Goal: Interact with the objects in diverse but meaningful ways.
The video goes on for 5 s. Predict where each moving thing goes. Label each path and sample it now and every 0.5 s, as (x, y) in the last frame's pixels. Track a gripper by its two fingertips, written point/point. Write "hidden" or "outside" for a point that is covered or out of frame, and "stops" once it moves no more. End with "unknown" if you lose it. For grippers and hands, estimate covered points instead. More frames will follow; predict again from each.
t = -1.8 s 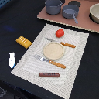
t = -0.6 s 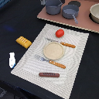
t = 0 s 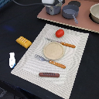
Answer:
red toy tomato: (60, 33) (60, 33) (60, 33) (60, 33) (60, 33) (60, 33) (60, 33) (60, 33) (60, 33) (62, 33) (62, 34)
gripper: (53, 10)/(60, 3) (56, 19)/(63, 12) (57, 24)/(62, 17) (58, 26)/(60, 18) (61, 29)/(57, 21) (60, 33)/(56, 25) (61, 35)/(57, 27) (62, 34)/(57, 27) (62, 36)/(56, 28) (62, 35)/(58, 31) (66, 35)/(63, 30)

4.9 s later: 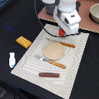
red toy tomato: (63, 33) (60, 37) (58, 41) (56, 44) (56, 46) (55, 49) (55, 50) (55, 51) (56, 52) (56, 52) (56, 52)
gripper: (65, 35)/(61, 31) (70, 32)/(67, 27) (64, 39)/(62, 32) (58, 47)/(57, 40) (56, 51)/(55, 44) (56, 52)/(55, 45) (58, 53)/(56, 42) (57, 51)/(57, 38) (48, 46)/(49, 33) (40, 41)/(42, 28) (33, 36)/(35, 24)

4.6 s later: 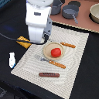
yellow toy bread loaf: (24, 42) (24, 42) (24, 42) (24, 42) (24, 42) (24, 42) (24, 42) (24, 42) (24, 42) (24, 41) (27, 35)
gripper: (38, 40)/(40, 27) (31, 36)/(34, 24) (26, 36)/(31, 25) (23, 37)/(31, 27) (20, 38)/(31, 31) (21, 41)/(31, 34) (21, 43)/(31, 36) (21, 44)/(30, 37) (21, 44)/(30, 38) (23, 43)/(28, 39) (22, 36)/(30, 33)

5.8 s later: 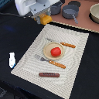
yellow toy bread loaf: (43, 19) (52, 18) (59, 23) (61, 30) (59, 33) (60, 34) stops
gripper: (39, 20)/(47, 16) (49, 18)/(56, 14) (58, 24)/(65, 20) (59, 31)/(65, 27) (57, 34)/(63, 30) (58, 35)/(64, 31) (60, 33)/(69, 27) (55, 29)/(65, 23) (44, 29)/(55, 23) (33, 32)/(46, 27) (21, 37)/(36, 33)

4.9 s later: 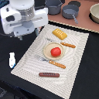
white and blue toy fish: (12, 60) (12, 60) (12, 60) (12, 60) (12, 60) (12, 60) (12, 60) (14, 59) (14, 57) (12, 53) (14, 47)
gripper: (23, 36)/(38, 32) (9, 44)/(26, 40) (4, 48)/(21, 45) (6, 52)/(21, 49) (2, 57)/(18, 54) (4, 59)/(19, 57) (6, 60)/(21, 58) (13, 60)/(21, 58) (14, 58)/(19, 57) (8, 52)/(14, 51) (10, 47)/(17, 46)

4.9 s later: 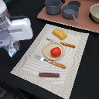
white and blue toy fish: (13, 48) (21, 45) (32, 39) (42, 32) (51, 24) (58, 18) (62, 14) (66, 10) (70, 7) (72, 6) (72, 7)
gripper: (9, 47)/(15, 47) (17, 45)/(23, 44) (28, 40)/(34, 39) (39, 32)/(45, 32) (48, 25)/(54, 24) (55, 19)/(60, 18) (60, 15)/(65, 14) (65, 10)/(70, 9) (68, 7)/(73, 6) (71, 5)/(75, 4) (70, 7)/(75, 6)

